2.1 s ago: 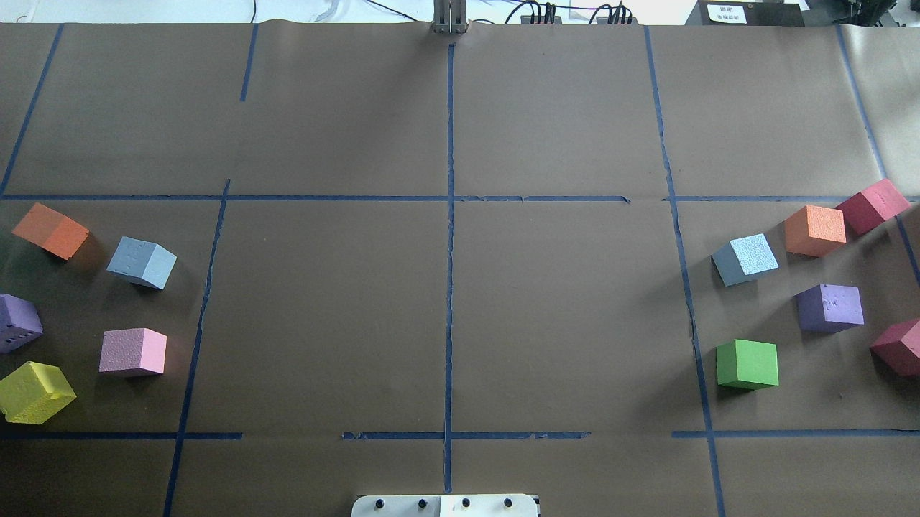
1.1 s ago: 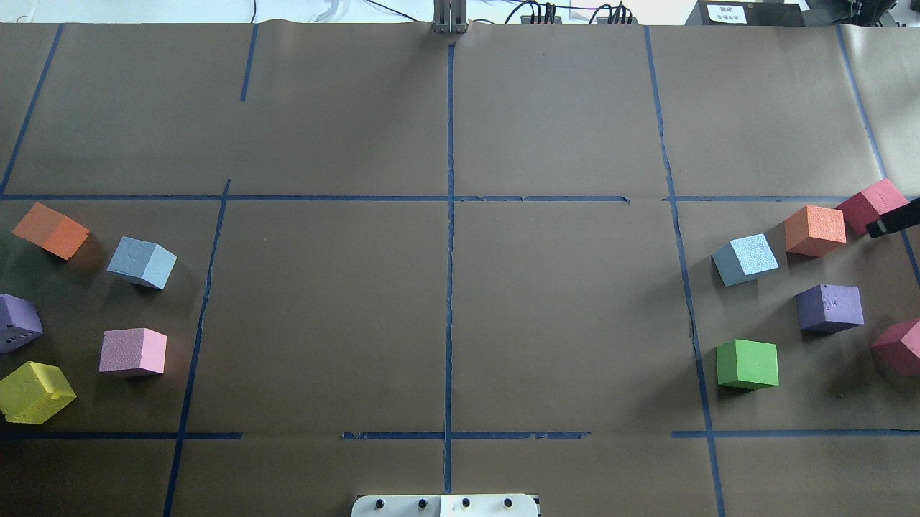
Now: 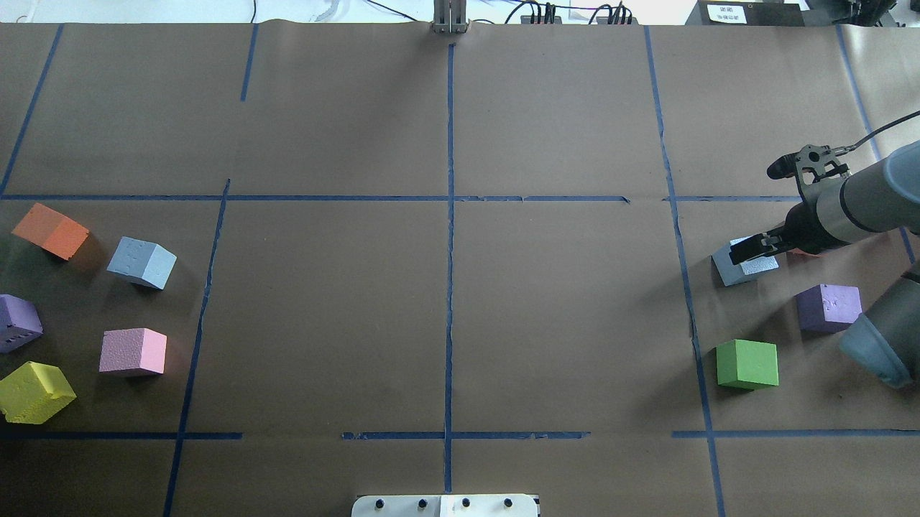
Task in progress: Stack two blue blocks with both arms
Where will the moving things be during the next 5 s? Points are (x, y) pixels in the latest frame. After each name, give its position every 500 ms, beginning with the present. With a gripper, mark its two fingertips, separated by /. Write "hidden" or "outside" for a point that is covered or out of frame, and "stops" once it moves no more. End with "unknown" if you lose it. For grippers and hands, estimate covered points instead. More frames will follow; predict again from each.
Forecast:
light blue block: (745, 260) (742, 259) (715, 254) (545, 225) (501, 233) (464, 242) (444, 247) stops
robot's left gripper: outside outside outside outside outside outside outside outside outside outside (52, 225)/(104, 235)
robot's right gripper: (731, 259)/(778, 246) (717, 262)/(760, 250) (692, 251)/(720, 245) (523, 218)/(555, 217) (436, 232)/(468, 234) (414, 241)/(465, 243) (437, 187)/(493, 189) (655, 126)/(711, 114) (907, 179)/outside outside outside

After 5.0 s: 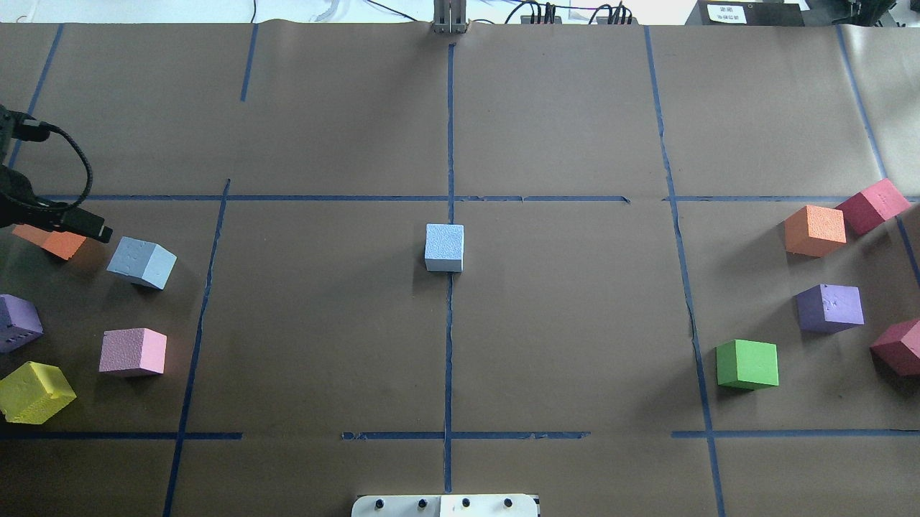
light blue block: (141, 263) (141, 263) (141, 263) (148, 260) (191, 242) (322, 215) (427, 228) (438, 237) stops
robot's left gripper: (50, 224)/(102, 235) (104, 237)/(153, 245) (120, 254)/(168, 263) (136, 254)/(175, 263) (183, 229)/(214, 235) (321, 200)/(357, 202) (415, 221)/(450, 221) (424, 230)/(459, 231) (425, 231)/(460, 231) (423, 228)/(468, 228) (411, 208)/(468, 208)

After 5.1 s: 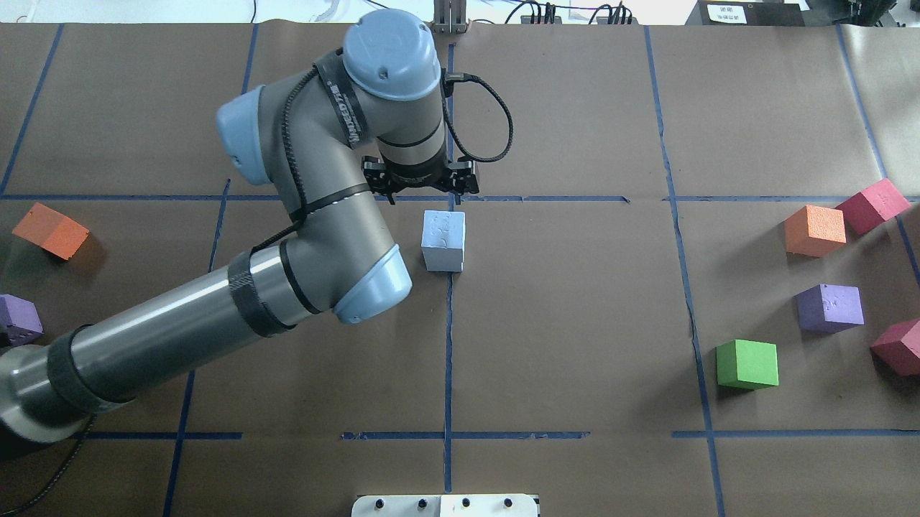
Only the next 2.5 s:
robot's left gripper: (391, 199)/(450, 200) (170, 163)/(228, 179) outside outside outside outside

